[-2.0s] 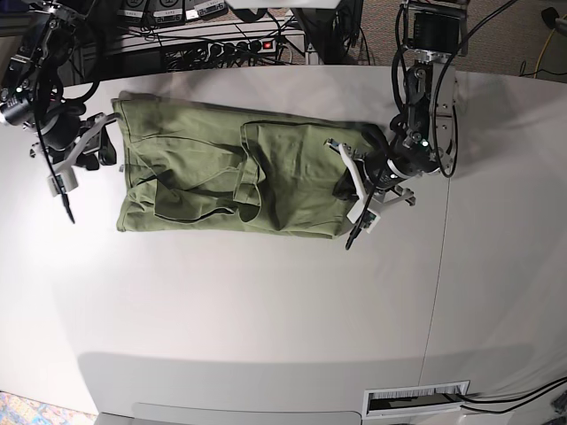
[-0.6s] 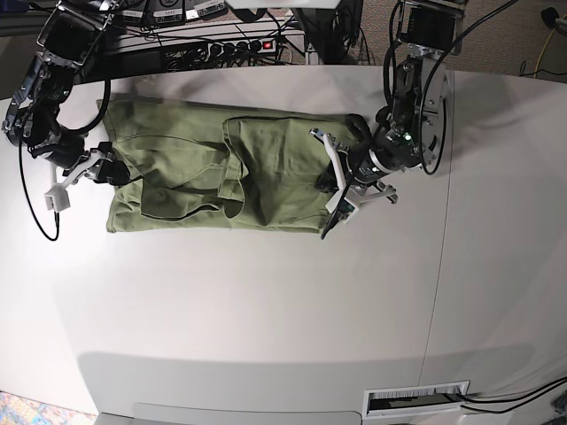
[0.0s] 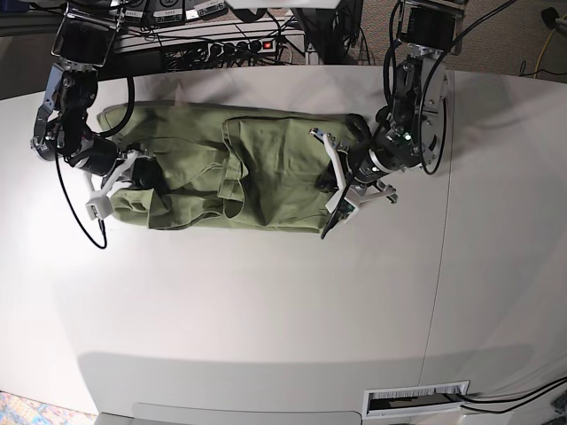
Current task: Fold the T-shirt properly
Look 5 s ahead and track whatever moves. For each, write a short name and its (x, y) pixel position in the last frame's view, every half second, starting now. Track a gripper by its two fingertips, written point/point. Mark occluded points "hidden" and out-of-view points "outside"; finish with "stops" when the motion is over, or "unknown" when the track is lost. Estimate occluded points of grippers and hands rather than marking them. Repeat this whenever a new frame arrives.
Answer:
green T-shirt: (224, 166) (216, 170) (213, 169) (233, 176) (248, 183) (253, 184) (257, 183) (259, 182) stops
robot's left gripper: (318, 188)/(318, 188) (313, 185)/(312, 185) (273, 171)/(272, 170) (266, 177)/(265, 177) (277, 198)/(277, 197) (280, 198)/(279, 198) (304, 220)/(296, 212) (382, 225)/(375, 218) (347, 199)/(338, 192) (341, 191)/(333, 184) (340, 190)/(332, 183)
robot's right gripper: (158, 166)/(154, 167) (132, 187)/(130, 187) (169, 190)/(168, 191) (267, 172)/(266, 173) (279, 141)/(278, 143) (280, 138)/(279, 140) (277, 165)/(272, 170) (289, 150)/(284, 155) (237, 141)/(231, 146) (164, 138)/(157, 142) (182, 148)/(170, 155)

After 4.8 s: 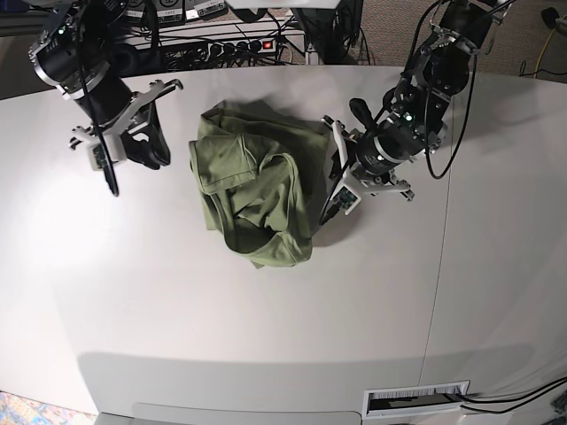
robot's left gripper: (340, 190)/(332, 182) (340, 190)/(331, 183) (339, 192)/(330, 185) (338, 193)/(330, 186) (340, 194)/(332, 186) (339, 194)/(331, 187) (339, 185)/(330, 178) (339, 185)/(330, 178) (340, 186)/(332, 179) (320, 174)/(312, 166) (293, 162)/(286, 153)
robot's right gripper: (169, 151)/(161, 155) (182, 144)/(162, 154) (212, 141)/(209, 143) (265, 118)/(264, 118) (254, 122)/(244, 131) (200, 143)/(180, 155) (210, 160)/(193, 170) (229, 165)/(222, 169) (281, 148)/(281, 149) (274, 121)/(265, 131) (249, 165)/(238, 175)

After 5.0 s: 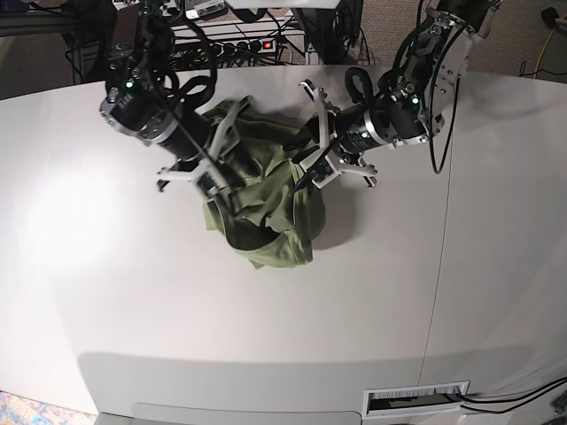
green T-shirt: (262, 181) (261, 181) (261, 181) (261, 181) (275, 187) (288, 193) (312, 205) (346, 206) (371, 207) (388, 210) (401, 214)
robot's left gripper: (293, 162)/(286, 153) (276, 160)/(263, 139) (248, 149)/(238, 126) (244, 155)/(234, 134) (248, 159)/(247, 156) (301, 170)/(299, 168) (346, 195)/(344, 193) (409, 220)/(406, 219) (443, 198)/(440, 197) (489, 214)/(472, 208) (450, 228)/(449, 228)
robot's right gripper: (249, 165)/(238, 175) (158, 207)/(145, 212) (122, 181)/(109, 185) (127, 181)/(114, 185) (129, 181)/(116, 185) (123, 183)/(110, 187) (124, 183)/(111, 187) (125, 183)/(112, 188) (126, 184)/(113, 188) (127, 185)/(114, 190) (144, 186)/(131, 192)

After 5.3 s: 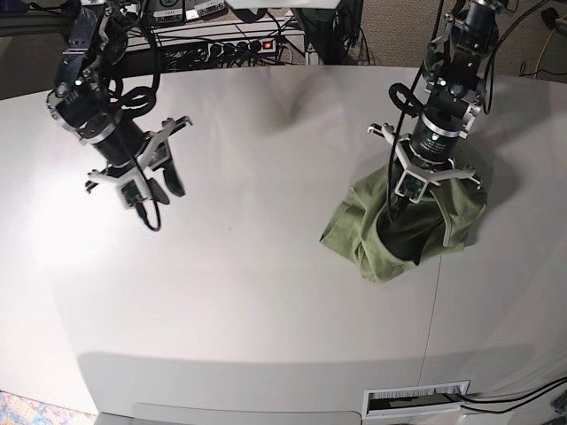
green T-shirt: (408, 217) (407, 215) (406, 213) (357, 196) (332, 187) (342, 190) (341, 191) (340, 193) (345, 217) (340, 218) (349, 222)
robot's left gripper: (404, 205)/(403, 204) (452, 227)/(451, 227) (445, 205)/(445, 205) (359, 179)/(358, 178) (367, 191)/(367, 191) (411, 242)/(410, 242) (410, 243)/(409, 243) (337, 184)/(336, 183) (372, 236)/(371, 235) (395, 253)/(395, 252) (430, 249)/(430, 249)
robot's right gripper: (179, 183)/(167, 191) (196, 179)/(184, 187) (219, 186)/(208, 195) (256, 218)/(256, 218) (267, 186)/(266, 186) (264, 181)/(263, 181) (264, 182)/(264, 182) (265, 186)/(265, 187) (264, 185)/(264, 185) (264, 186)/(264, 186) (264, 217)/(264, 218)

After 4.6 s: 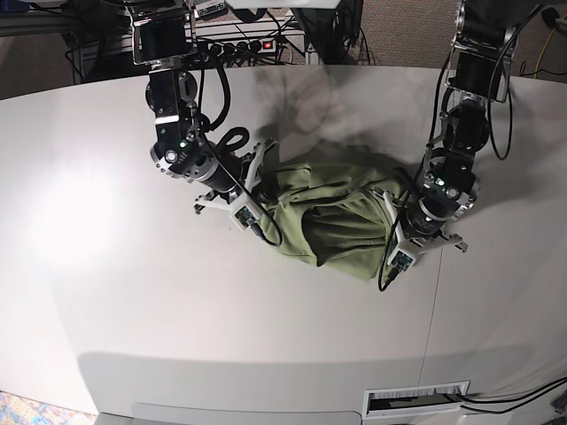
green T-shirt: (340, 218) (352, 223) (359, 226) (365, 228) (368, 231) (374, 240) (400, 262) (407, 265) stops
robot's left gripper: (400, 249)/(399, 249) (432, 247)/(431, 246) (431, 247)/(430, 246) (401, 265)/(400, 265) (359, 228)/(359, 228) (383, 238)/(382, 237) (401, 261)/(401, 260) (408, 291)/(408, 290) (383, 223)/(382, 223) (380, 155)/(379, 155) (430, 100)/(429, 99)
robot's right gripper: (264, 188)/(264, 189) (274, 220)/(274, 221) (299, 234)/(298, 234) (300, 247)/(300, 247) (212, 234)/(211, 234) (189, 190)/(188, 190) (189, 173)/(189, 173) (196, 167)/(196, 167) (211, 142)/(210, 142) (215, 102)/(214, 102) (204, 37)/(204, 37)

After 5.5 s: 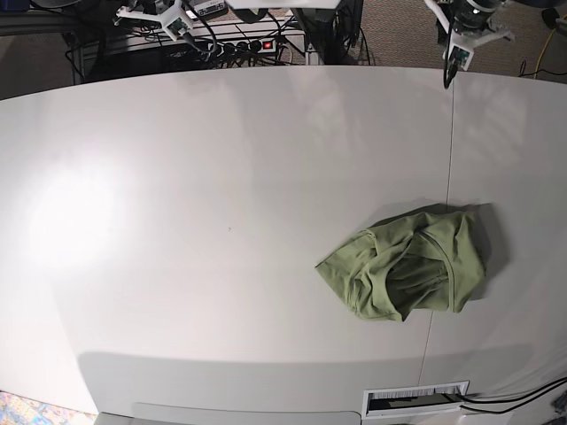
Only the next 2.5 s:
robot's left gripper: (441, 44)/(440, 43) outside outside (408, 2)/(407, 3) (395, 1)/(395, 1) outside
robot's right gripper: outside outside outside (221, 1)/(221, 1) outside outside

